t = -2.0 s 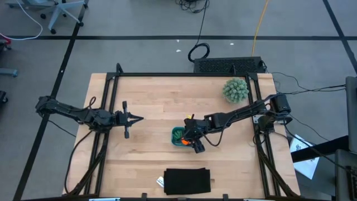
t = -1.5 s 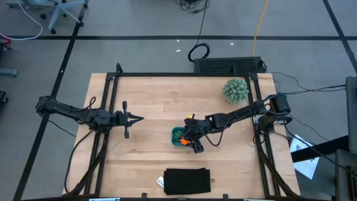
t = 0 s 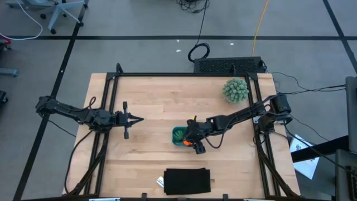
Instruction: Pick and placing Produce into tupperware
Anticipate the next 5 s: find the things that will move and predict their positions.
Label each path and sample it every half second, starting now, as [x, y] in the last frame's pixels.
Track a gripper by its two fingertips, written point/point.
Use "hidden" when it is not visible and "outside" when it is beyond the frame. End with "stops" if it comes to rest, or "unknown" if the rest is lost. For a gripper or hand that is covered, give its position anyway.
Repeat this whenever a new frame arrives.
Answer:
robot's left gripper: [144, 119]/[144, 120] [144, 119]/[144, 120] [144, 119]/[144, 120] [144, 119]/[144, 120] [144, 119]/[144, 120] [144, 119]/[144, 120] [144, 119]/[144, 120] [144, 119]/[144, 120] [144, 119]/[144, 120] [143, 115]/[143, 115] [143, 112]/[143, 112]
robot's right gripper: [187, 145]/[184, 137] [186, 145]/[184, 137] [186, 145]/[184, 136] [186, 145]/[185, 136] [186, 146]/[185, 136] [186, 145]/[184, 135] [185, 143]/[184, 133] [185, 140]/[184, 129] [185, 129]/[185, 124] [186, 121]/[186, 121] [209, 104]/[209, 104]

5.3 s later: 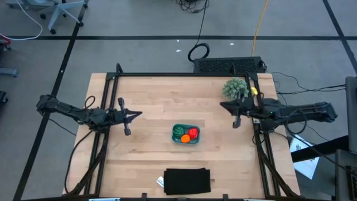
robot's left gripper: [142, 113]/[142, 113] [143, 114]/[143, 114] [143, 115]/[143, 115] [143, 110]/[143, 111] [156, 110]/[156, 110] [171, 117]/[171, 118] [177, 121]/[177, 121] stops
robot's right gripper: [222, 102]/[222, 102] [226, 103]/[226, 103] [225, 105]/[225, 105] [224, 108]/[224, 108] stops

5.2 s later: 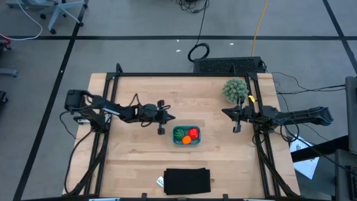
robot's left gripper: [176, 118]/[176, 118] [163, 115]/[163, 115] [152, 114]/[152, 114] [147, 116]/[147, 116] [143, 120]/[143, 120] [141, 127]/[141, 127] [138, 121]/[138, 121] [139, 120]/[139, 120] [140, 122]/[140, 122] [141, 128]/[141, 128] [141, 129]/[141, 129]
robot's right gripper: [223, 109]/[223, 109] [225, 109]/[225, 109] [230, 111]/[230, 111] [231, 112]/[231, 112] [231, 114]/[231, 114] [232, 116]/[232, 116] [232, 116]/[232, 116] [232, 116]/[232, 116] [230, 117]/[230, 117] [230, 117]/[230, 117] [227, 119]/[227, 119]

